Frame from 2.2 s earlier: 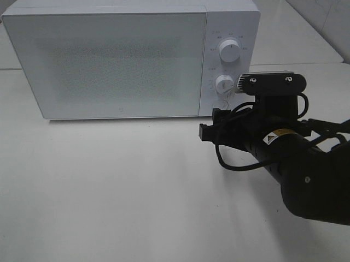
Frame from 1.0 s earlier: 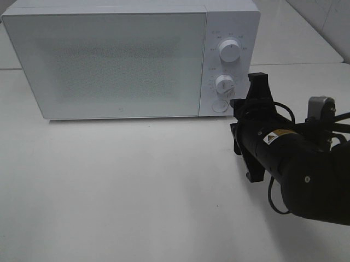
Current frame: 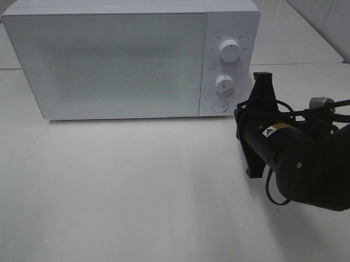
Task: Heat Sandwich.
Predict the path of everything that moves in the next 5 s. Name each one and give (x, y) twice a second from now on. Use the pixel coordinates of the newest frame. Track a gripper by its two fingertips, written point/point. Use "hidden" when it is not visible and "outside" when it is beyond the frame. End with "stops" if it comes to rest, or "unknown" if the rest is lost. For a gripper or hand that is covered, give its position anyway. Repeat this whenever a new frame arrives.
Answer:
white microwave door: (112, 65) (112, 65) (112, 65) (112, 65) (111, 69) (107, 86) (76, 111) (62, 121) stops
right gripper: (237, 111)/(238, 117) (225, 109)/(226, 115) (220, 105)/(221, 111) (219, 103)/(220, 109) (219, 103)/(220, 108) (218, 103)/(219, 108) (218, 102)/(219, 108) (218, 101)/(218, 106) (213, 103)/(214, 108) (202, 114)/(204, 118) (206, 129)/(210, 134)

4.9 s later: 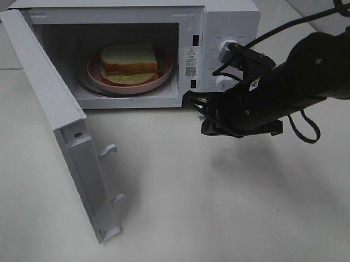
right gripper: (203, 128)/(206, 133) (218, 135)/(223, 138) (223, 139)/(229, 144) (234, 136)/(239, 141) (224, 130)/(239, 154) (203, 113)/(218, 139) (180, 97)/(193, 120) (159, 87)/(168, 107) (146, 84)/(153, 103) (135, 82)/(140, 102) (127, 83)/(130, 100)

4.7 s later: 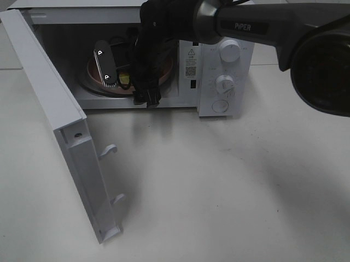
pink plate with sandwich: (130, 69) (125, 69) (119, 69) (114, 69) (111, 71) (116, 70) (126, 68) (127, 73) (127, 78) (137, 85) (156, 90)
right gripper: (131, 82)/(135, 102) (124, 83)/(127, 99) (117, 84)/(118, 96) (110, 85)/(111, 94) (107, 88)/(108, 96) (114, 88)/(114, 95) (127, 85)/(127, 92) (135, 91)/(135, 97) (143, 101)/(143, 108) (159, 111)/(160, 119) (179, 121)/(183, 130)

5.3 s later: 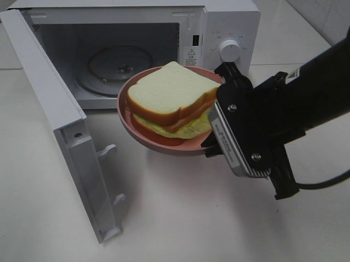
pink plate with sandwich: (177, 109) (218, 122) (268, 123) (305, 110) (336, 104) (345, 114) (349, 129) (349, 162) (348, 169) stops
right gripper: (202, 144)/(207, 154) (242, 162)/(246, 172) (281, 160)/(284, 170) (306, 142)/(307, 152) (328, 128)/(327, 139) (332, 133)/(331, 143) (333, 141)/(331, 151) (314, 156)/(309, 165) (307, 157)/(300, 164) (309, 155)/(296, 162) (313, 153)/(293, 162)

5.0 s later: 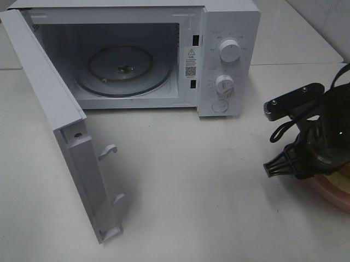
right gripper: (312, 153)/(293, 162) (325, 164)/(295, 172) (340, 166)/(307, 172) (349, 169)/(342, 174) outside outside outside outside outside outside outside

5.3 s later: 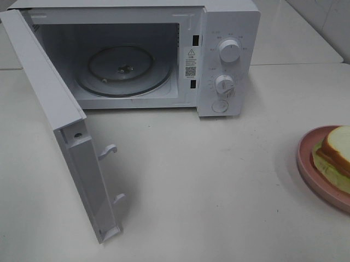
white microwave door: (62, 121) (62, 121) (62, 121) (62, 121) (66, 118) (81, 105) (111, 77) (112, 70) (112, 67) stops
left gripper: outside outside outside outside outside (41, 81)/(45, 84) (80, 70)/(85, 73) (117, 64)/(122, 67) (152, 58)/(157, 60) (163, 56)/(169, 59) (168, 55)/(173, 57)

